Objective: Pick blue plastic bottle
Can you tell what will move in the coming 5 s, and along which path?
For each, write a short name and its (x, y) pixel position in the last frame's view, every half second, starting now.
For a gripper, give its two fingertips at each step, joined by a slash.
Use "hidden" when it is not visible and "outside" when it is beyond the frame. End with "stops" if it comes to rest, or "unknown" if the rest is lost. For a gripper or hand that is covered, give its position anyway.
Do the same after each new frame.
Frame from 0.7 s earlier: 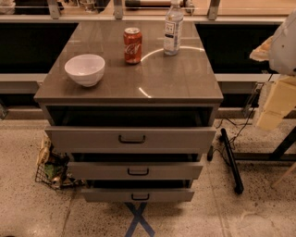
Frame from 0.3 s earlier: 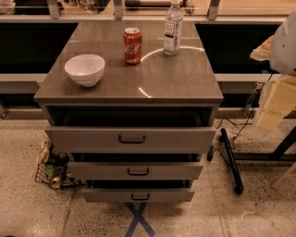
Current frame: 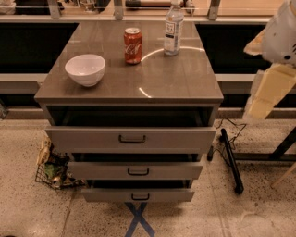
clear plastic bottle: (173, 29) (173, 29) (173, 29) (173, 29) (173, 29) (173, 29) (173, 29) (173, 29) (172, 28) (170, 26) (178, 20)
robot gripper: (250, 120)/(245, 50) (231, 92)/(258, 41) (215, 70)/(253, 34) (203, 52)/(243, 27) (199, 36)/(238, 17) (183, 35)/(218, 19) (167, 31)/(200, 19) (156, 28)/(185, 20) (151, 31)/(177, 23) (157, 27)/(172, 22) (166, 22)/(181, 17)

